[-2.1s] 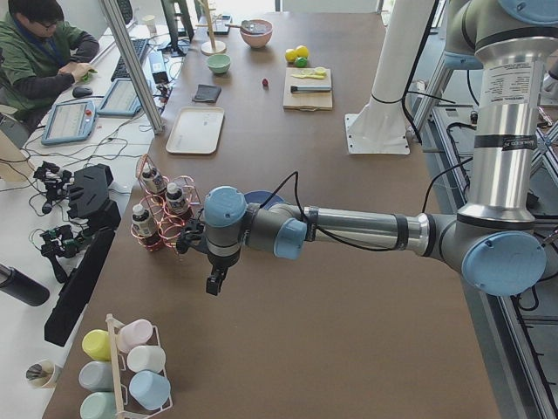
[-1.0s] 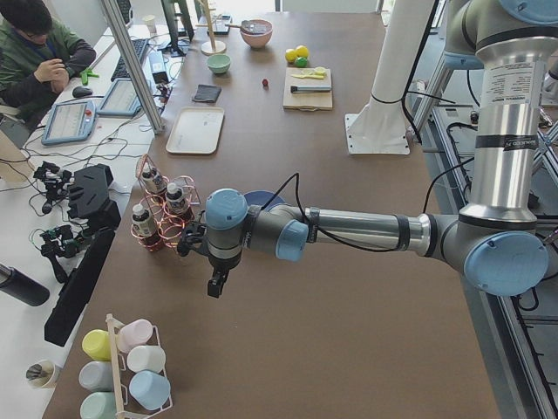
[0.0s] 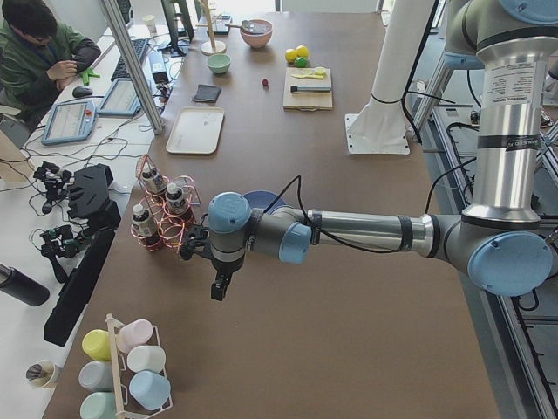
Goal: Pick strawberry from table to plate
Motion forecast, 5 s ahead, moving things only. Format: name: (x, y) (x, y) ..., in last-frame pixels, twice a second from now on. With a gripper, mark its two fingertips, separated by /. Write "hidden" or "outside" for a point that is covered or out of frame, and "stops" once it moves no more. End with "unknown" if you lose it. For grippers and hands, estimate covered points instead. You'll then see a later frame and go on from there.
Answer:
left gripper: (216, 300)/(219, 293) (217, 301)/(220, 294) (218, 302)/(221, 295) (214, 292)/(217, 285) (203, 270)/(206, 263) (204, 258)/(207, 252) (219, 256)/(222, 251) (234, 255)/(236, 249) (244, 253)/(246, 248) (248, 251)/(250, 245) (249, 247)/(251, 240)

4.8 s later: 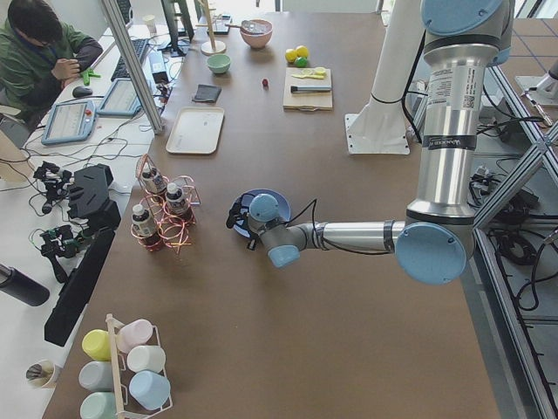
blue plate: (261, 214) (265, 205) (263, 177) (260, 145) (267, 128) (279, 123) (286, 127) stops
left gripper: (250, 250)/(252, 244) (248, 243)/(250, 236) (252, 208)/(254, 202) (256, 170)/(257, 164) (267, 149)/(268, 144) (281, 141)/(281, 137) (288, 143)/(288, 139) (285, 144)/(286, 140) (280, 145)/(282, 139) (275, 144)/(276, 139) (272, 144)/(273, 138)
right gripper: outside outside outside (255, 25)/(255, 23) (255, 35)/(255, 32) (256, 47)/(256, 44) (257, 52)/(257, 49) (258, 57)/(258, 53) (259, 65)/(259, 62) (260, 75)/(260, 71) (262, 81)/(262, 77)

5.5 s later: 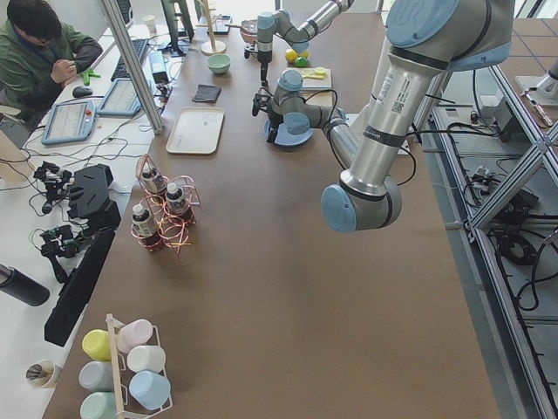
red strawberry: (265, 83) (264, 83) (263, 83) (266, 89) (273, 102) (280, 116) (286, 126) (288, 130) stops
left gripper: (269, 143)/(271, 138) (257, 153)/(259, 148) (245, 162)/(246, 157) (236, 184)/(238, 178) (232, 218)/(234, 212) (228, 253)/(230, 246) (226, 275)/(227, 268) (225, 276)/(227, 269) (226, 277)/(227, 270) stops
right gripper: (264, 86)/(264, 81) (263, 85)/(263, 81) (263, 85)/(263, 81) (266, 91)/(266, 87) (273, 104)/(273, 101) (280, 118)/(280, 114) (286, 129)/(286, 124) (285, 129)/(286, 124) (276, 111)/(277, 107) outside outside

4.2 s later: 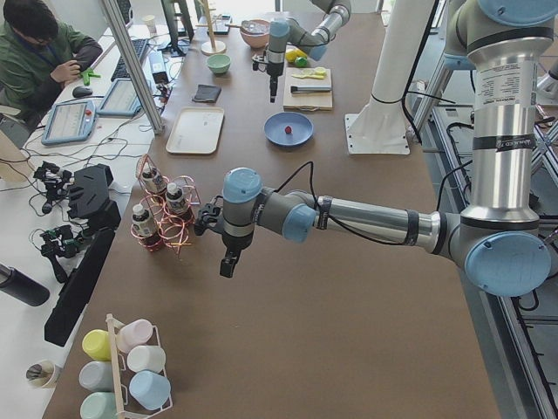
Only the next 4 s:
left gripper: (226, 278)/(228, 271) (227, 279)/(228, 272) (228, 281)/(229, 274) (228, 282)/(230, 275) (228, 284)/(230, 277) (231, 291)/(233, 284) (234, 300)/(236, 293) (236, 305)/(237, 298) (237, 307)/(238, 300)

